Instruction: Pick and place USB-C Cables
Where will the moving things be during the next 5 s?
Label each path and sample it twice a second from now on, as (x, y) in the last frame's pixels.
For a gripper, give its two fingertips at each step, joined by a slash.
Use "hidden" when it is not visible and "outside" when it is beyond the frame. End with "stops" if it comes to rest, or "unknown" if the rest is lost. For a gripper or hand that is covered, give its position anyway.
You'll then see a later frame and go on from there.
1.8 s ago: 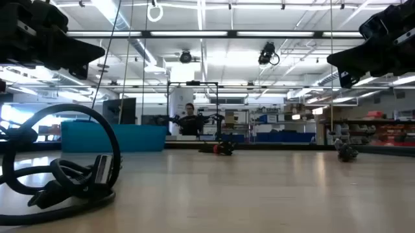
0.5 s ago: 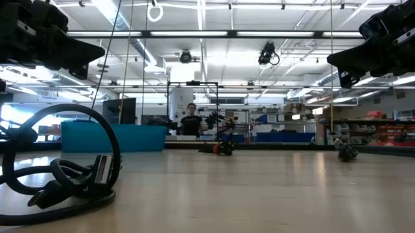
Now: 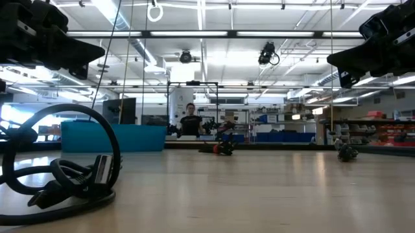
robot's left gripper: (103, 52)/(102, 51) (103, 52)/(102, 51) (103, 51)/(102, 49) (104, 46)/(102, 44) (104, 38)/(102, 35) (104, 28)/(102, 25) (122, 19)/(119, 9) (146, 12)/(134, 0) (167, 49)/(147, 52) (118, 76)/(54, 84) (118, 144)/(45, 159)
robot's right gripper: (329, 58)/(328, 59) (329, 58)/(328, 59) (329, 58)/(328, 59) (329, 58)/(328, 59) (324, 59)/(323, 60) (323, 47)/(323, 48) (325, 30)/(324, 31) (322, 52)/(321, 54) (333, 51)/(332, 53) stops

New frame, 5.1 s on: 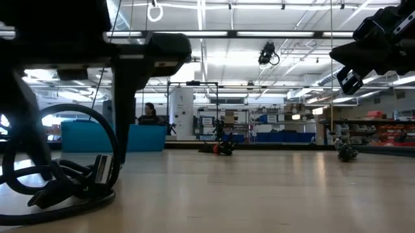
black cable with silver plug: (57, 167) (80, 166) (148, 109) (174, 71) (162, 55) (122, 76) (100, 103) (93, 119) (91, 122) hidden hidden
robot's left gripper: (113, 162)/(39, 178) (98, 176)/(78, 180) (133, 115)/(130, 116) (169, 77)/(168, 77) (160, 54)/(160, 54) (121, 77)/(122, 77) (101, 107)/(101, 107) (80, 127)/(81, 127) (88, 128)/(89, 128) (95, 119)/(97, 121) (172, 72)/(170, 72)

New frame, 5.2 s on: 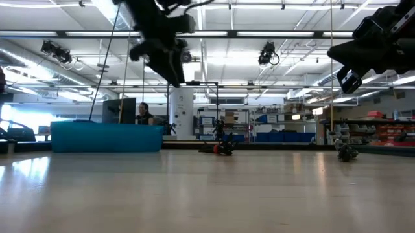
black cable with red tie: (218, 148) (218, 148) (218, 148) (218, 148) (217, 148) (212, 138) (195, 119) (159, 107) (143, 99) (123, 113) (119, 120)
robot's left gripper: (186, 84)/(180, 88) (215, 115)/(208, 123) (228, 125)/(221, 134) (237, 129)/(229, 139) (238, 143)/(231, 153) (235, 136)/(234, 137) (209, 111)/(208, 112) (177, 105)/(178, 105) (165, 95)/(165, 95) (137, 112)/(138, 112) (137, 116)/(137, 117)
robot's right gripper: (330, 51)/(328, 54) (331, 52)/(328, 55) (329, 56)/(327, 59) (329, 58)/(327, 61) (329, 58)/(327, 61) (329, 58)/(327, 61) (330, 58)/(328, 61) (330, 58)/(328, 60) (334, 62)/(332, 65) (331, 59)/(329, 62) (330, 59)/(328, 62)

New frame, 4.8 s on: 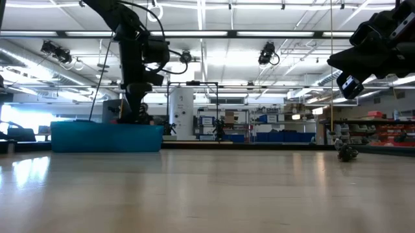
white bundled cable: hidden hidden hidden hidden hidden hidden hidden (53, 106) (115, 92) (123, 99) (119, 113)
robot's left gripper: (136, 117)/(136, 117) (137, 116)/(139, 117) (140, 90)/(138, 89) (38, 44)/outside outside outside outside (54, 117)/(46, 118) (126, 93)/(126, 93) (123, 102)/(124, 103) (115, 116)/(116, 116)
robot's right gripper: (330, 59)/(328, 62) (330, 59)/(328, 62) (330, 59)/(328, 62) (330, 58)/(328, 61) (330, 56)/(328, 59) (330, 56)/(328, 59) (330, 56)/(328, 59) (330, 56)/(328, 59) (332, 55)/(330, 58) (332, 54)/(329, 57) (331, 49)/(329, 51)

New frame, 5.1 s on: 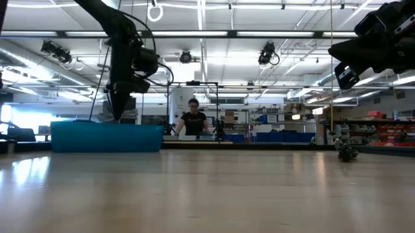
black bundled cable: (347, 153) (347, 153) (347, 153) (347, 153) (347, 153) (347, 153) (322, 141) (217, 83) (176, 62) (168, 61) (163, 54)
robot's left gripper: (117, 120)/(118, 120) (121, 120)/(124, 122) (162, 97)/(164, 95) (202, 60)/(199, 50) (167, 88)/(160, 80) (144, 85)/(134, 75) (133, 81)/(122, 70) (130, 75)/(118, 63) (136, 69)/(130, 62) (140, 33)/(143, 32) (158, 26)/(157, 23)
robot's right gripper: (331, 49)/(329, 51) (327, 50)/(325, 53) (318, 63)/(316, 65) (315, 95)/(309, 96) (351, 131)/(330, 130) (355, 156)/(330, 151) (337, 155)/(335, 154) (217, 95)/(216, 94) (169, 47)/(169, 48) (165, 66)/(165, 66) (160, 53)/(159, 53)

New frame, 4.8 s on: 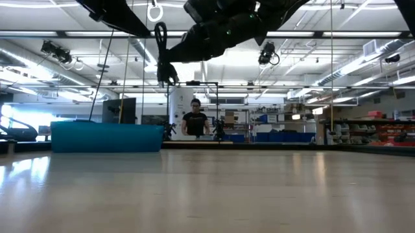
black bundled cable: (165, 56) (161, 51) (143, 71) (123, 91) (87, 106) hidden hidden hidden hidden hidden hidden
robot's left gripper: (149, 35)/(149, 33) (164, 35)/(164, 32) (165, 36)/(165, 36) (132, 77)/(133, 78) (95, 100)/(96, 101) (101, 117)/(102, 119) (109, 114)/(111, 121) (171, 69)/(172, 66) (187, 42)/(182, 40) (202, 8)/(201, 3) (200, 11)/(198, 5)
robot's right gripper: (161, 56)/(161, 57) (158, 50)/(158, 50) (159, 52)/(158, 52) (168, 71)/(168, 71) (176, 81)/(175, 83) (193, 91)/(188, 95) (240, 116)/(230, 118) (389, 91)/(371, 103) outside outside outside

